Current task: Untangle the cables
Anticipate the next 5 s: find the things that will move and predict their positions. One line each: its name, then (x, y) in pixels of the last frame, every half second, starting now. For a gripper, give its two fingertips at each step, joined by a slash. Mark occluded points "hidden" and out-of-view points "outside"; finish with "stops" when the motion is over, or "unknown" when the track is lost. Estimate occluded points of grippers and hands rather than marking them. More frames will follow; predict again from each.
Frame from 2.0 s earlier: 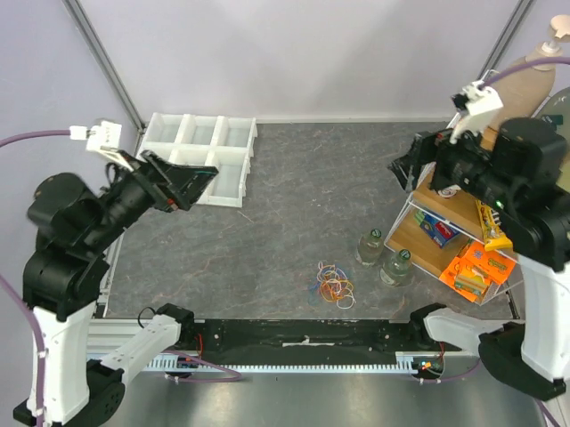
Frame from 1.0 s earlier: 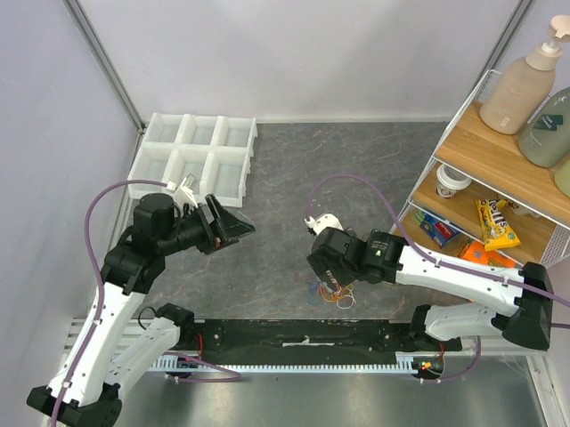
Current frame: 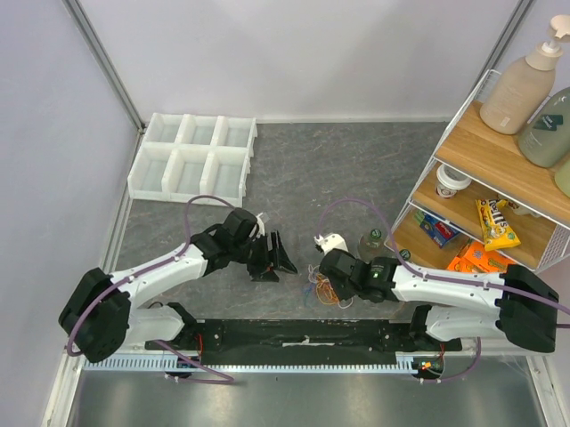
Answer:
pink cable: (326, 283) (317, 274) (311, 271) (290, 258) (290, 241) (291, 223) (284, 190) (266, 184) (278, 199) (286, 214) (297, 219)
white cable: (330, 286) (322, 278) (320, 276) (301, 270) (299, 258) (297, 245) (296, 230) (302, 245) (306, 244) stops
yellow cable: (329, 289) (320, 281) (317, 279) (299, 274) (300, 260) (300, 246) (297, 230) (295, 252) stops
orange cable: (326, 289) (319, 282) (315, 280) (299, 275) (300, 262) (302, 248) (300, 234) (304, 254) stops
blue cable: (317, 287) (308, 282) (305, 281) (286, 277) (289, 263) (292, 250) (291, 236) (288, 261) (297, 264) stops
robot's left gripper: (279, 279)/(296, 271) (274, 287)/(291, 279) (282, 274)/(285, 273) (272, 223)/(272, 223) (273, 204)/(273, 204) (276, 192)/(276, 192) (268, 138)/(268, 138) (241, 116)/(241, 116) (269, 159)/(269, 159) (287, 192)/(287, 192) (301, 204)/(301, 204)
robot's right gripper: (337, 287)/(337, 287) (328, 277)/(328, 277) (325, 275)/(325, 275) (318, 264)/(321, 262) (290, 268)/(304, 253) (295, 252)/(306, 243) (306, 243)/(306, 243) (303, 255)/(308, 251) (295, 227)/(310, 212) (291, 220)/(308, 198) (292, 223)/(302, 200)

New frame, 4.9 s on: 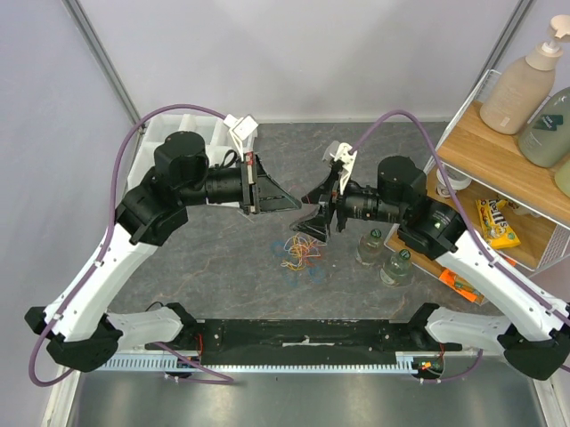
pink cable: (297, 220) (297, 214) (299, 207) (295, 178) (302, 170) (299, 175) (287, 188) (274, 200) (254, 190) (227, 166) (229, 165)
robot's left gripper: (301, 204)/(301, 204) (298, 199)/(298, 199) (283, 187)/(293, 191) (253, 185)/(270, 184) (295, 181)/(319, 194) (305, 175)/(322, 188) (313, 182)/(313, 182) (281, 182)/(281, 182) (244, 174)/(244, 174) (215, 143)/(215, 143) (219, 141)/(219, 141)
robot's right gripper: (291, 223)/(301, 199) (302, 207)/(304, 202) (300, 189)/(300, 189) (301, 174)/(301, 174) (306, 169)/(306, 169) (307, 169)/(307, 169) (307, 169)/(307, 169) (307, 168)/(323, 171) (317, 176)/(335, 172) (320, 180)/(338, 173) (325, 183)/(344, 175)

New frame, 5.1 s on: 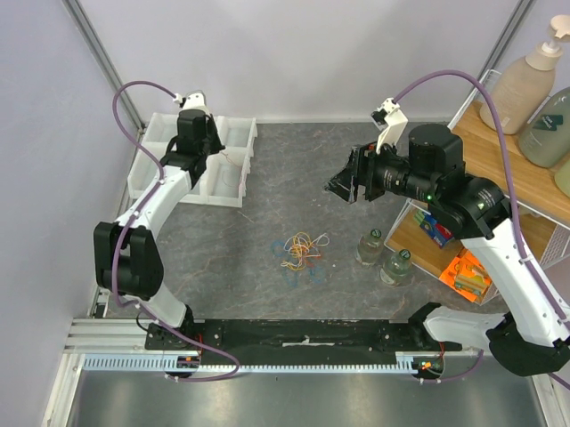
pink cable: (229, 165) (226, 165) (231, 177) stops
robot's left gripper: (216, 138)/(216, 138) (219, 138)/(219, 138) (242, 161)/(242, 161) (238, 161)/(238, 161) (233, 160)/(233, 160) (229, 170)/(229, 170) (228, 172)/(232, 169) (213, 165)/(232, 153) (230, 191)/(246, 181) (275, 268)/(286, 264) (278, 244)/(289, 241)
robot's right gripper: (325, 183)/(344, 175) (326, 186)/(345, 178) (326, 186)/(345, 179) (328, 187)/(348, 179) (331, 187)/(350, 180) (331, 187)/(350, 179) (329, 189)/(347, 183) (324, 193)/(342, 187) (319, 217)/(334, 210) (307, 255)/(315, 250) (303, 262)/(311, 257)

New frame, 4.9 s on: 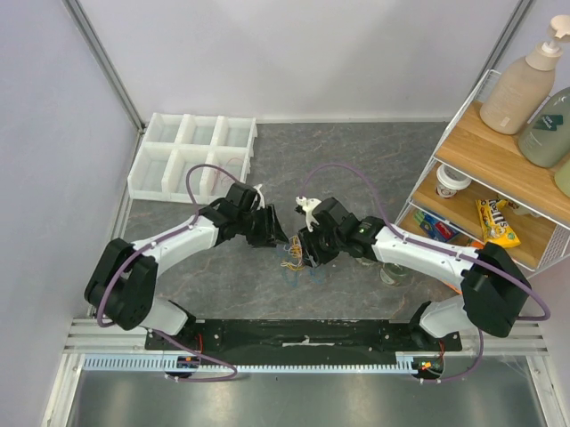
white cable: (306, 244) (306, 244) (303, 242) (285, 233) (258, 225) (232, 215) (220, 198) (213, 207) (212, 197) (214, 193) (211, 184)
yellow cable: (299, 252) (299, 252) (299, 251) (300, 248) (274, 241) (245, 233) (247, 222) (222, 242) (230, 238) (230, 236) (256, 237)
orange cable: (308, 254) (308, 254) (309, 252) (314, 245) (315, 245) (314, 249) (314, 256) (278, 267) (260, 269) (264, 268) (270, 267)
blue cable: (297, 264) (297, 264) (299, 263) (307, 258) (304, 257) (299, 258) (301, 255) (260, 262) (247, 261) (248, 261) (264, 261)
robot's left gripper: (277, 244)/(288, 242) (282, 245)/(290, 244) (289, 242)/(289, 242) (257, 225)/(257, 225) (187, 171)/(187, 171) (158, 137)/(158, 137) (133, 122)/(133, 122) (164, 125)/(164, 125) (169, 129)/(169, 129) (178, 125)/(178, 125) (154, 121)/(154, 121)
robot's right gripper: (303, 262)/(311, 257) (300, 257)/(309, 252) (305, 258)/(308, 257) (319, 249)/(319, 249) (329, 250)/(329, 250) (331, 251)/(331, 251) (332, 253)/(334, 252) (282, 238)/(297, 220) (243, 244)/(258, 221) (236, 238)/(251, 228) (248, 228)/(248, 228)

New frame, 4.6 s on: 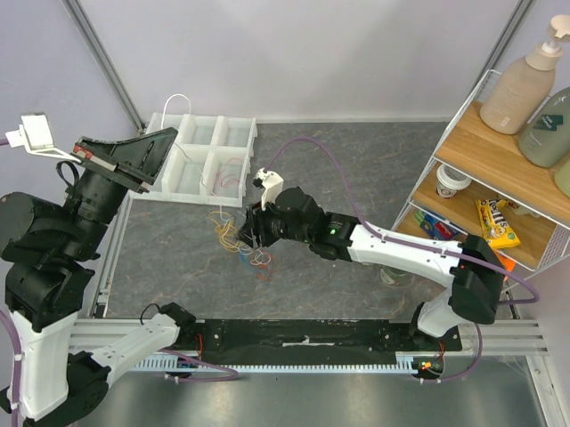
white cable: (213, 192) (210, 181) (207, 169) (194, 161) (174, 148) (176, 141) (176, 156) (174, 156) (184, 149) (217, 151) (220, 175)
yellow cable: (229, 232) (268, 240) (307, 247) (308, 245) (308, 250) (293, 255) (277, 261) (279, 259) (277, 247) (296, 212) (303, 222)
orange cable: (264, 268) (272, 267) (281, 266) (287, 263) (298, 261) (279, 266) (265, 271) (265, 271) (267, 260) (291, 216) (298, 222)
blue cable: (248, 259) (271, 262) (293, 266) (291, 268) (292, 268) (276, 278) (261, 284) (260, 284) (261, 275) (280, 228) (288, 237)
robot's left gripper: (177, 126)/(177, 126) (142, 116)/(142, 116) (112, 94)/(112, 94) (86, 69)/(86, 69) outside outside (23, 3)/(23, 3) (22, 11)/(22, 11) (30, 27)/(30, 27) (121, 79)/(121, 79) (123, 119)/(123, 119)
robot's right gripper: (237, 235)/(246, 229) (267, 227)/(267, 227) (327, 244)/(327, 244) (337, 245)/(337, 245) (338, 247)/(338, 247) (303, 234)/(323, 219) (265, 253)/(276, 232) (251, 249)/(262, 238) (255, 214)/(255, 214) (280, 172)/(280, 172) (287, 118)/(287, 118)

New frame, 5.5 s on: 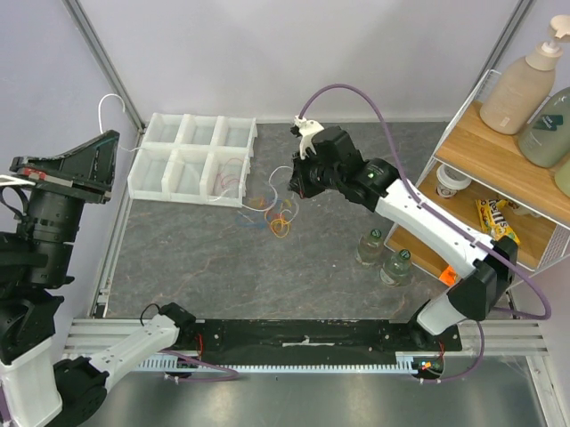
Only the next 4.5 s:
white cable: (213, 177) (280, 205) (281, 216) (281, 218) (285, 219) (281, 213) (278, 212) stops
yellow cable: (281, 219) (296, 237) (290, 246) (285, 248) (287, 249) (291, 245) (293, 242) (289, 244) (285, 246) (285, 246)
orange cable: (271, 211) (291, 236) (286, 246) (281, 246) (285, 248) (287, 245) (287, 242) (283, 243) stops
blue cable: (258, 219) (282, 244) (285, 252) (284, 254) (282, 251) (287, 254) (282, 254) (278, 256) stops
robot's left gripper: (118, 127)/(118, 127) (242, 167)/(242, 167) (268, 196)/(268, 196) (268, 193)/(269, 193) (269, 192)/(272, 193) (272, 192)/(277, 194) (275, 189)/(281, 191) (265, 201)/(274, 206) (259, 198)/(279, 212) (272, 191)/(287, 209)
robot's right gripper: (289, 186)/(289, 186) (277, 182)/(277, 182) (272, 185)/(272, 185) (265, 182)/(265, 182) (262, 185)/(262, 185) (263, 184)/(263, 184) stops

